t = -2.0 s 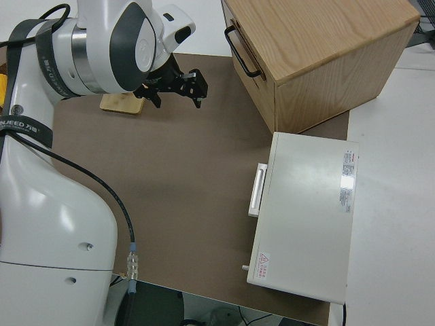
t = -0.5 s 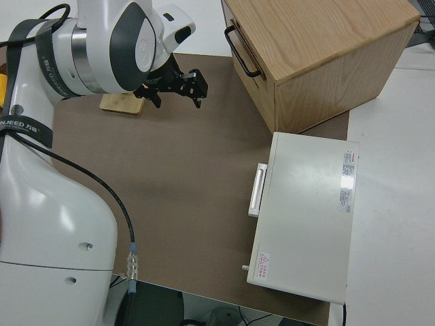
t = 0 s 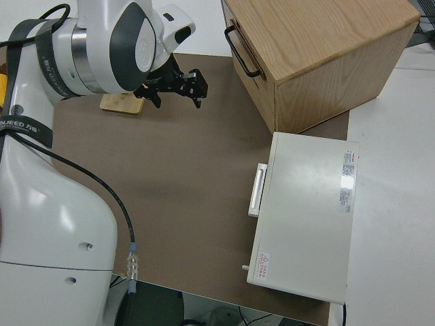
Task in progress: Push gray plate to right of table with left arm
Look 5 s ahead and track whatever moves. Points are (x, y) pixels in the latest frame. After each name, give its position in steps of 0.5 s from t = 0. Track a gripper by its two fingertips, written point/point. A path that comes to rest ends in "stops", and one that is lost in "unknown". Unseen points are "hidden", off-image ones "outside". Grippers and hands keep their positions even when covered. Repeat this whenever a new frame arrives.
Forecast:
gray plate: hidden hidden hidden hidden hidden hidden hidden hidden (71, 179) (92, 184) (112, 189)
left gripper: outside outside outside outside outside outside outside outside (49, 174)/(50, 171) (68, 181)/(69, 178) (86, 187)/(88, 185)

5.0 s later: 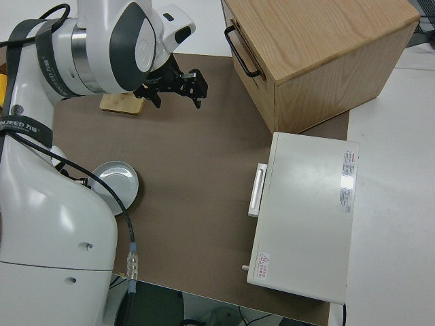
gray plate: (112, 189) (139, 190) (154, 189) (169, 188) stops
left gripper: (86, 187)/(88, 185) (114, 193)/(115, 190) (130, 193)/(132, 190) (146, 193)/(148, 190) (154, 186)/(154, 182) (141, 174)/(142, 171) (123, 162)/(124, 159) (86, 144)/(87, 141) (56, 131)/(58, 127) outside outside

